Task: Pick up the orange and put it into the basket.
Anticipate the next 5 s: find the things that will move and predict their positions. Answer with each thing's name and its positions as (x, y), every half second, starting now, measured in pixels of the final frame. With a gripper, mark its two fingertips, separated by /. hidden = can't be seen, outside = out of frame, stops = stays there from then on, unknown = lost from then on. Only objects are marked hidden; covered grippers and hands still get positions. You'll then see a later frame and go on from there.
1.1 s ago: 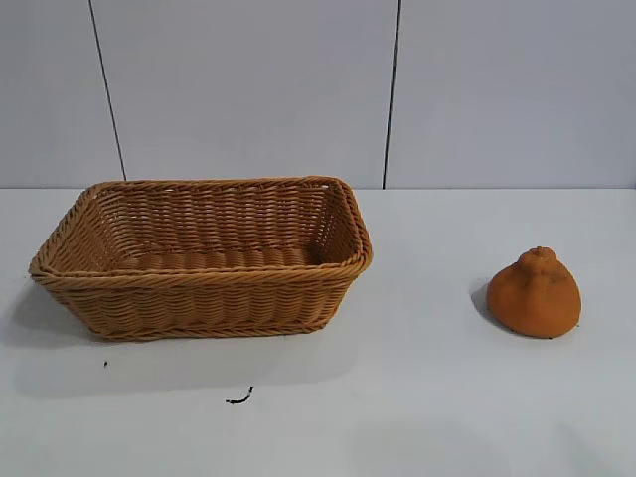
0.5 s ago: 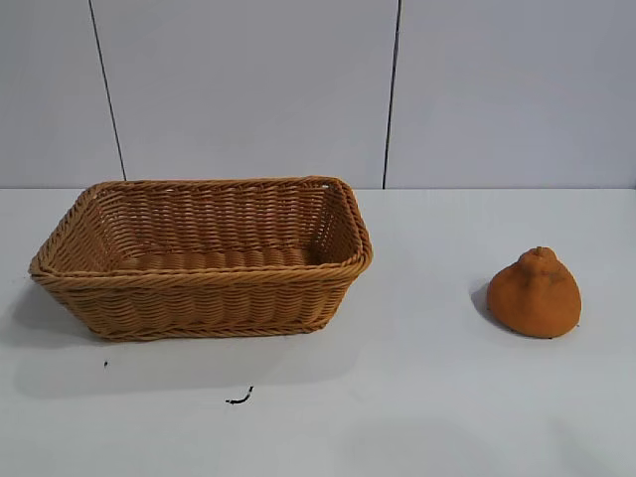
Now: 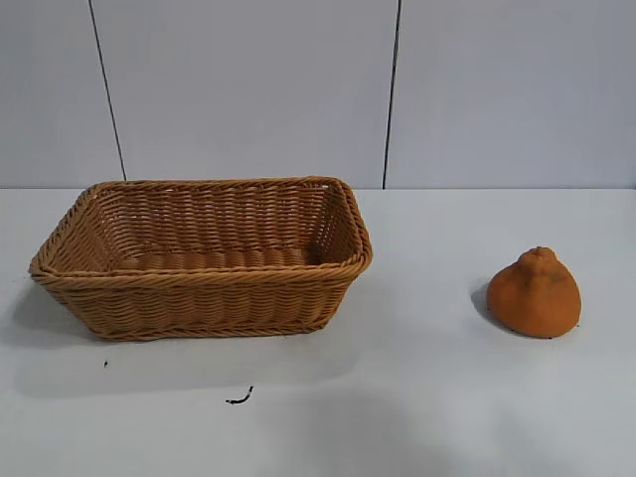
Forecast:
orange with a knobby top: (534, 293) (534, 293) (534, 293) (534, 292) (535, 288) (536, 263) (518, 166) (461, 122) (286, 147) (243, 238) (246, 262)
black two-finger gripper: outside outside (513, 207)/(615, 224) (498, 268)/(593, 280) (511, 281)/(588, 285) (533, 257)/(565, 245) (513, 159)/(546, 145) (456, 116)/(491, 100) (283, 142)/(313, 124) (234, 230)/(267, 215) (209, 212)/(304, 200)

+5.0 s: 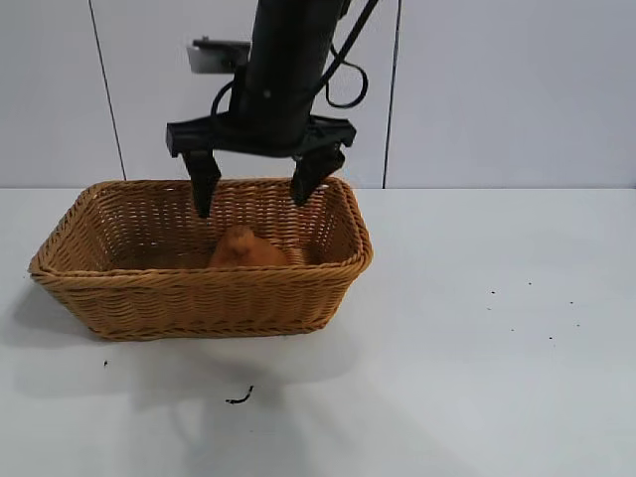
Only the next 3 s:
black two-finger gripper: (204, 218)/(299, 206) (273, 150)/(365, 138) (427, 137)/(517, 132) (506, 142)/(602, 144) outside outside outside

